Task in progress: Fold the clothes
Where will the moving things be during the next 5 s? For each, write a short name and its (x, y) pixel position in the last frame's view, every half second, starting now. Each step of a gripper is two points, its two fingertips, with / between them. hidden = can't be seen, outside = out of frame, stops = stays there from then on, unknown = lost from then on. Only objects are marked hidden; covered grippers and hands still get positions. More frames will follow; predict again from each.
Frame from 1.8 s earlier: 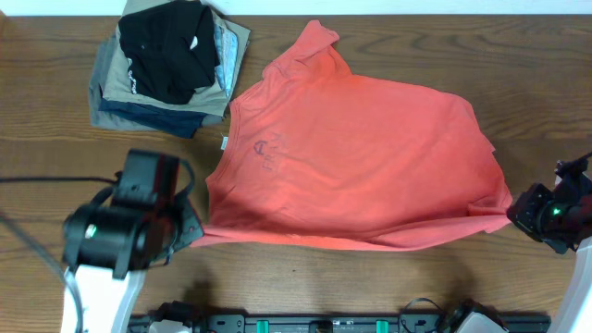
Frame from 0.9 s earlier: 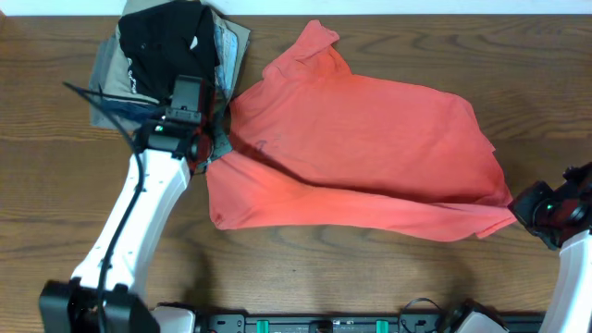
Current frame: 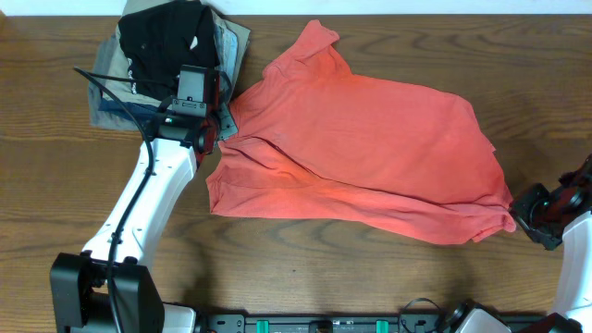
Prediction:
robot's left gripper: (202, 125)/(222, 117) (212, 164)/(237, 154) (226, 190)/(241, 185) (223, 192)/(239, 187) (223, 191)/(239, 186) (223, 191)/(239, 185) (223, 191)/(239, 186) (223, 191)/(239, 185) (223, 191)/(239, 186) (204, 192)/(219, 185) (187, 198)/(199, 191)
robot's right gripper: (513, 209)/(524, 222) (490, 201)/(507, 218) (467, 226)/(482, 240) (490, 237)/(501, 251) (479, 238)/(490, 250) (476, 236)/(486, 249) (472, 233)/(483, 246) (470, 235)/(476, 241) (479, 242)/(479, 242) (522, 228)/(522, 228) (560, 220)/(560, 220)

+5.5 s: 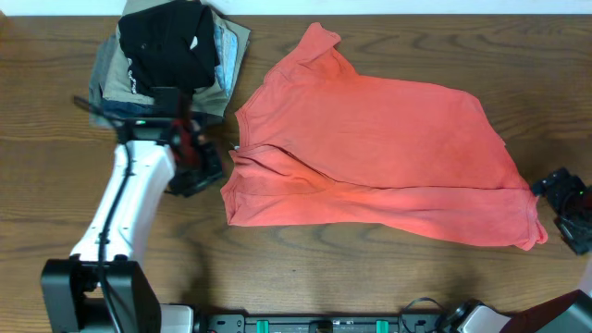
robot's left gripper: (210, 183)/(228, 176) (254, 199)/(267, 197) (251, 209)/(258, 207) (242, 215)/(243, 215) (222, 218)/(223, 217) (220, 184)/(259, 171) (215, 182)/(248, 171) (223, 170)/(248, 162) (225, 164)/(236, 160) (229, 166)/(230, 166) (227, 127)/(228, 127)
robot's right gripper: (532, 192)/(561, 230) (484, 213)/(486, 215) (493, 229)/(494, 230) (495, 237)/(495, 237) (512, 244)/(512, 244) (483, 199)/(504, 229) (460, 196)/(484, 222) stops

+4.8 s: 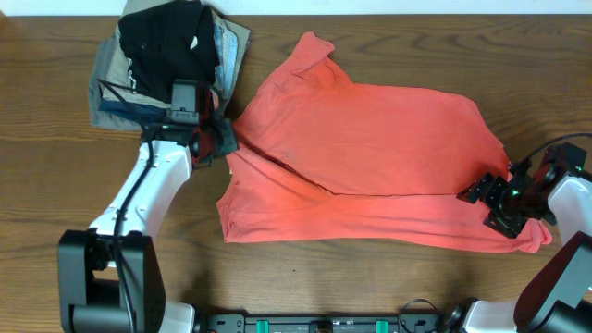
robot's left gripper: (226, 139)/(226, 138) (231, 120)/(235, 119) (214, 135)/(246, 128) (250, 174)/(287, 171) (261, 190)/(298, 190) stops
robot's right gripper: (458, 197)/(483, 221) (458, 197)/(483, 222) (473, 177)/(505, 206) (519, 131)/(555, 162) (511, 135)/(543, 162) (491, 128)/(519, 148) (479, 136)/(484, 139) (505, 132)/(505, 132) (445, 144)/(456, 147) (476, 125)/(514, 141) (484, 132)/(503, 145)

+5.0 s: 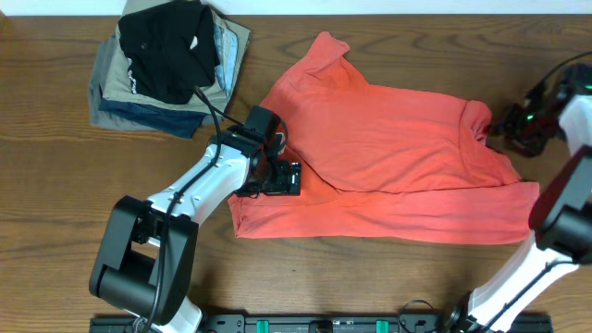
coral red t-shirt: (374, 161) (374, 161) (380, 159) (383, 159) stops
robot's right gripper: (484, 132)/(503, 145) (473, 138)/(473, 138) (496, 132)/(496, 132) (512, 124)/(512, 124) (516, 128)/(521, 130) (513, 124)/(529, 132) (491, 147)/(498, 151) (484, 146)/(484, 146) (509, 149)/(509, 149) (530, 135)/(558, 152) (531, 147)/(560, 169)

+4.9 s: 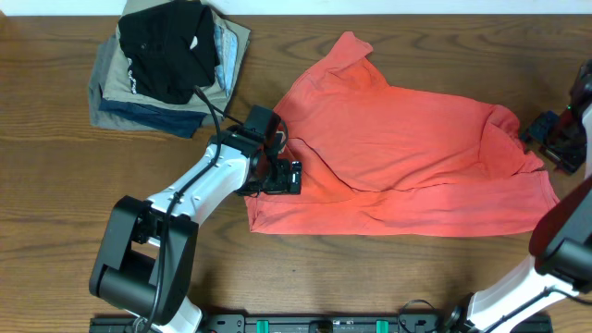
coral red t-shirt: (388, 159) (388, 159) (388, 159) (387, 161) (382, 169) (383, 175) (384, 176) (384, 177) (381, 181) (380, 186) (380, 190)
robot's left gripper: (263, 186)/(300, 186) (261, 190)/(298, 190) (275, 199)/(278, 198) (274, 209)/(275, 209) (249, 231)/(250, 231) (234, 252)/(235, 251) (245, 224)/(246, 223) (275, 235)/(276, 235) (275, 243)/(276, 243) (250, 276)/(251, 276) (252, 230)/(265, 227)
robot's right gripper: (528, 148)/(556, 169) (516, 191)/(516, 191) (508, 208)/(510, 210) (506, 212)/(506, 212) (505, 226)/(505, 226) (521, 224)/(521, 224) (526, 210)/(535, 221) (513, 222)/(513, 222) (503, 228)/(503, 229) (505, 235)/(505, 235) (523, 189)/(548, 224)

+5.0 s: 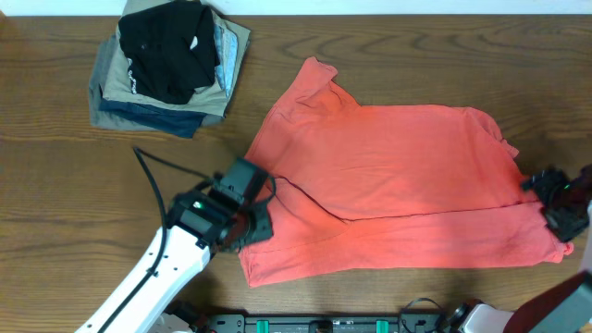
robot's left gripper: (252, 230)/(265, 227) (248, 99)/(288, 96) (278, 91)/(309, 105) (285, 81)/(315, 97) (283, 84)/(303, 93) (289, 89)/(290, 90) (279, 90)/(280, 90) (275, 97)/(276, 97) (275, 100)/(275, 100) stops
robot's right gripper: (523, 189)/(548, 224) (488, 144)/(520, 176) (472, 145)/(508, 172) (471, 150)/(508, 177) (472, 155)/(511, 180) (474, 155)/(511, 179) (487, 123)/(522, 144) (482, 110)/(517, 128) (494, 120)/(527, 138) (510, 139)/(532, 156) (505, 142)/(519, 154)

